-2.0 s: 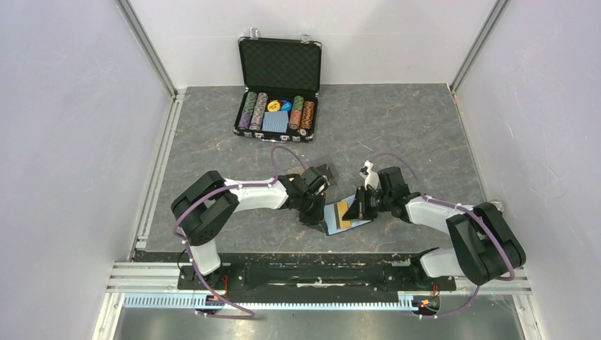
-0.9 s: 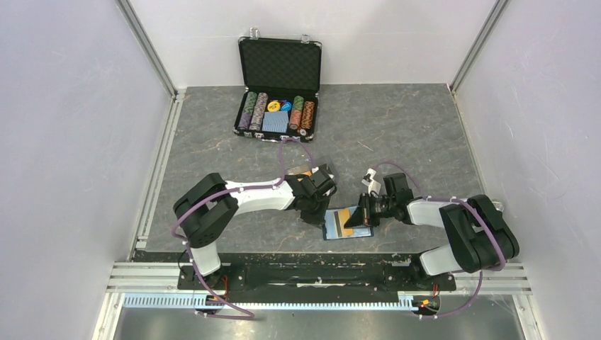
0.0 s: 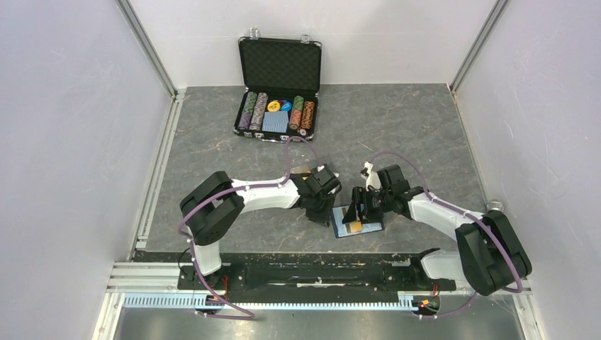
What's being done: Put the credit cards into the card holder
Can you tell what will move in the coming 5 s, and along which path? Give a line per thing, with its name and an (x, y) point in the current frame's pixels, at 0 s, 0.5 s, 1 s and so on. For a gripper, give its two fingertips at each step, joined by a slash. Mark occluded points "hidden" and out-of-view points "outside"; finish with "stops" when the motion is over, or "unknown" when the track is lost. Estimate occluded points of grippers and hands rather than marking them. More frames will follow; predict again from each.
robot's left gripper: (328, 225)/(328, 225) (334, 225)/(334, 225) (329, 214)/(333, 215) (329, 200)/(333, 200) (319, 198)/(322, 199) (322, 203)/(327, 203) (324, 223)/(333, 221) (329, 223)/(333, 223) stops
robot's right gripper: (344, 221)/(356, 222) (343, 221)/(350, 222) (340, 218)/(356, 219) (342, 219)/(361, 219) (342, 219)/(362, 218) (340, 218)/(359, 218) (332, 218)/(347, 222) (333, 219)/(347, 222) (338, 217)/(356, 219) (351, 209)/(372, 209) (357, 214)/(378, 213)

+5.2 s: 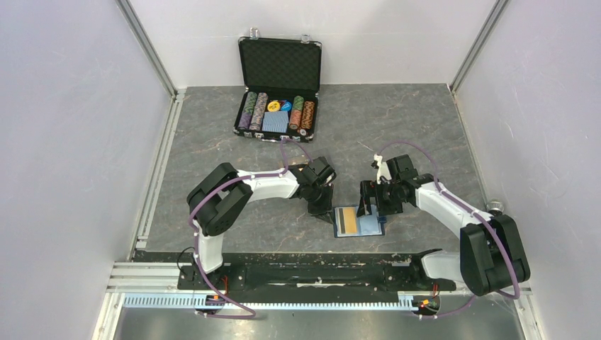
blue card holder: (359, 221) (357, 225) (355, 230) (350, 234) (347, 234) (346, 235) (346, 236) (346, 238) (343, 237) (336, 221) (338, 220)
gold credit card with black stripe: (347, 221) (347, 223) (345, 226) (343, 227) (342, 224) (342, 225) (343, 227) (344, 228) (342, 226) (329, 214) (332, 211)
robot's left gripper: (333, 221)/(333, 221) (333, 221)/(333, 221) (332, 221)/(332, 221) (327, 219)/(327, 219) (324, 216)/(324, 216) (323, 216)/(323, 216) (323, 216)/(323, 216) (323, 216)/(324, 216) (322, 215)/(325, 215) (309, 210)/(312, 210) (312, 207)/(315, 207)
robot's right gripper: (358, 215)/(379, 214) (367, 223)/(377, 222) (371, 231)/(376, 231) (366, 240)/(372, 241) (362, 247)/(365, 247) (358, 250)/(360, 250) (358, 254)/(359, 255) (355, 257)/(358, 257) (351, 257)/(351, 257) (348, 228)/(348, 228) (343, 233)/(347, 232)

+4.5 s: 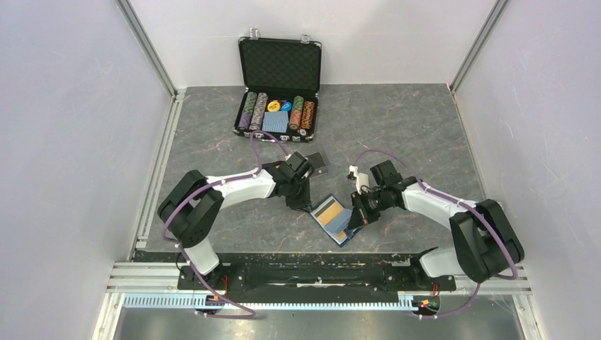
robot's left gripper: (309, 210)/(312, 210) (313, 207)/(316, 207) (316, 208)/(318, 208) (313, 209)/(323, 210) (320, 210)/(330, 210) (332, 210)/(337, 210) (327, 211)/(327, 211) (321, 211)/(324, 211) (327, 218)/(336, 220) (304, 210)/(316, 211) (314, 213)/(320, 213)
robot's right gripper: (348, 228)/(348, 228) (343, 234)/(347, 233) (346, 238)/(349, 237) (353, 244)/(359, 244) (354, 245)/(359, 244) (354, 244)/(360, 244) (354, 241)/(362, 240) (349, 233)/(359, 232) stops

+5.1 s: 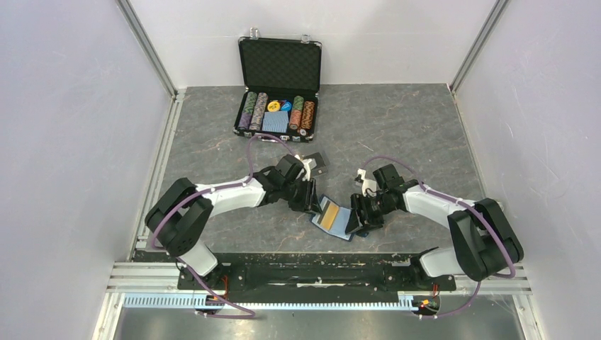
robot's left gripper: (316, 212)/(322, 212) (332, 218)/(337, 219) (340, 224)/(346, 225) (343, 227)/(347, 228) (343, 231)/(347, 232) (342, 228)/(350, 229) (353, 225)/(358, 226) (350, 224)/(350, 224) (344, 221)/(344, 221) stops
robot's right gripper: (346, 232)/(356, 232) (344, 231)/(354, 232) (344, 230)/(358, 229) (348, 215)/(360, 214) (348, 207)/(352, 207) (349, 215)/(350, 215) stops

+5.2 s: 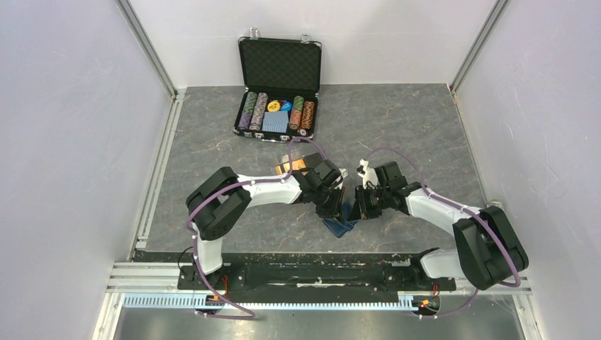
blue card holder: (341, 220) (341, 219) (340, 216) (339, 212) (338, 213) (336, 210) (334, 209) (333, 208) (334, 213) (336, 220) (336, 220)
robot's left gripper: (343, 223)/(343, 223) (343, 222)/(343, 222) (342, 216)/(342, 216) (342, 212)/(342, 212) (341, 212)/(341, 212) (337, 209)/(337, 209) (336, 209)/(337, 209) (319, 198)/(330, 199) (321, 208)/(326, 209) (322, 218)/(328, 218) (333, 215)/(341, 215)
robot's right gripper: (348, 219)/(350, 219) (347, 219)/(348, 219) (348, 214)/(349, 214) (351, 204)/(352, 204) (348, 203)/(348, 202) (347, 203)/(347, 203) (344, 208)/(344, 208) stops

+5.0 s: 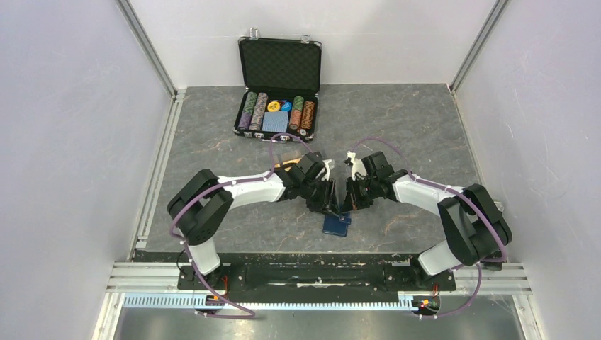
robot's left gripper: (333, 214)/(340, 214) (338, 219)/(343, 219) (341, 219)/(341, 219) (340, 217)/(340, 217) (339, 216)/(339, 216) (339, 217)/(339, 217) (339, 219)/(339, 219) (340, 222)/(340, 222) stops
robot's right gripper: (343, 211)/(343, 211) (343, 211)/(343, 211) (343, 211)/(343, 211) (343, 211)/(343, 211) (343, 211)/(343, 211) (343, 211)/(343, 211) (347, 209)/(347, 209) (348, 216)/(348, 216) (344, 219)/(344, 219) stops

